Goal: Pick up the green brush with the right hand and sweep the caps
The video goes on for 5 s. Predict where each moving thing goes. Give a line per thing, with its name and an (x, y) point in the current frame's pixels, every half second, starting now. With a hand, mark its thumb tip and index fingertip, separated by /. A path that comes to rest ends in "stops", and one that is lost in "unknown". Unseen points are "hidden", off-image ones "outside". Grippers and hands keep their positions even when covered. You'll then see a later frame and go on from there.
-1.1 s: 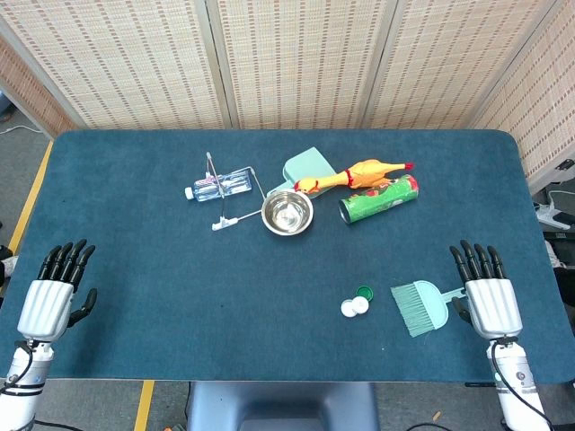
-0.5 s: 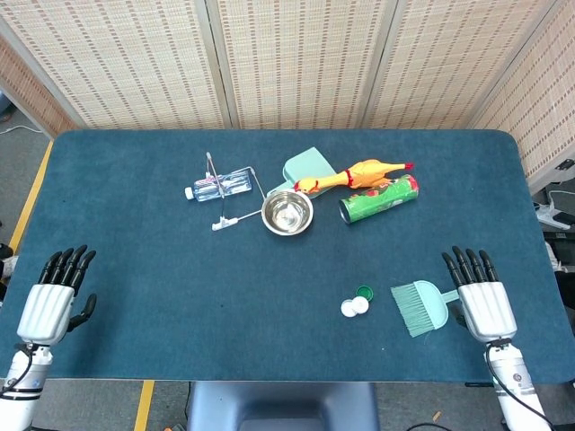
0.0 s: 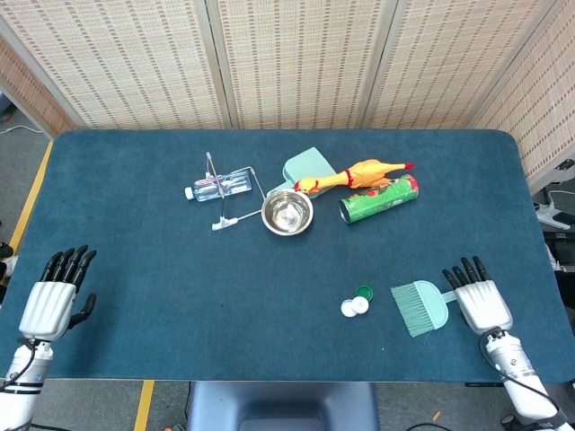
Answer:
green hand brush: (423, 306) (423, 306) (424, 306) (424, 305) (420, 301) (402, 291) (358, 297) (343, 297) (358, 290) (379, 280) (407, 269)
white bottle cap: (349, 308) (349, 308) (349, 308) (349, 308) (349, 308) (349, 308) hidden hidden hidden (369, 301) (384, 290)
left robot hand: (93, 294)/(95, 251) (101, 295)/(103, 252) (102, 295)/(105, 252) (101, 295)/(105, 252) (101, 295)/(105, 252) (102, 295)/(107, 253) (101, 296)/(106, 254) (101, 295)/(105, 253) (101, 295)/(105, 253) (104, 296)/(109, 254) (105, 297)/(111, 255)
right robot hand: (457, 305)/(444, 270) (455, 303)/(443, 282) (452, 302)/(440, 284) (450, 301)/(440, 283) (448, 297)/(437, 280) (431, 286)/(418, 271) (380, 281)/(367, 272) (368, 283)/(360, 269) (386, 281)/(376, 265) (406, 270)/(398, 253) (432, 260)/(427, 243)

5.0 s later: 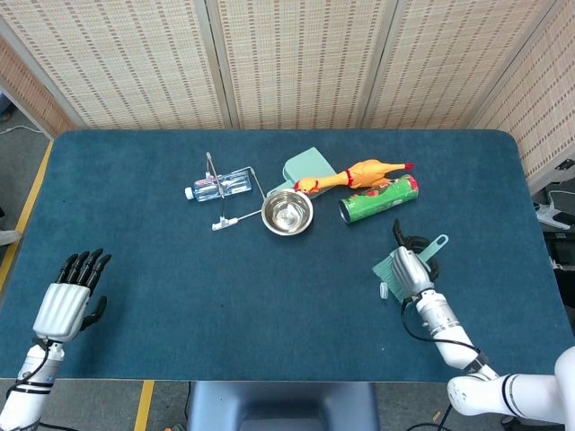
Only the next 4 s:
green hand brush: (407, 269) (446, 260) (421, 260) (374, 268) (375, 272) (407, 266) (432, 267) (396, 290) (385, 307)
green bottle cap: hidden hidden hidden (427, 267) (427, 267) hidden hidden hidden (441, 261)
white bottle cap: (384, 290) (372, 289) (372, 289) hidden hidden hidden hidden hidden (428, 267)
left robot hand: (105, 297)/(111, 255) (109, 299)/(115, 258) (113, 299)/(119, 258) (111, 298)/(117, 257) (108, 298)/(115, 256) (112, 300)/(118, 259) (116, 301)/(123, 260) (114, 302)/(120, 260) (109, 303)/(116, 260)
right robot hand: (432, 260)/(427, 243) (473, 253)/(468, 236) (452, 251)/(439, 236) (402, 257)/(393, 242) (400, 260)/(392, 246) (432, 256)/(425, 241) (459, 258)/(452, 243) (423, 281)/(409, 268) (411, 304)/(400, 290)

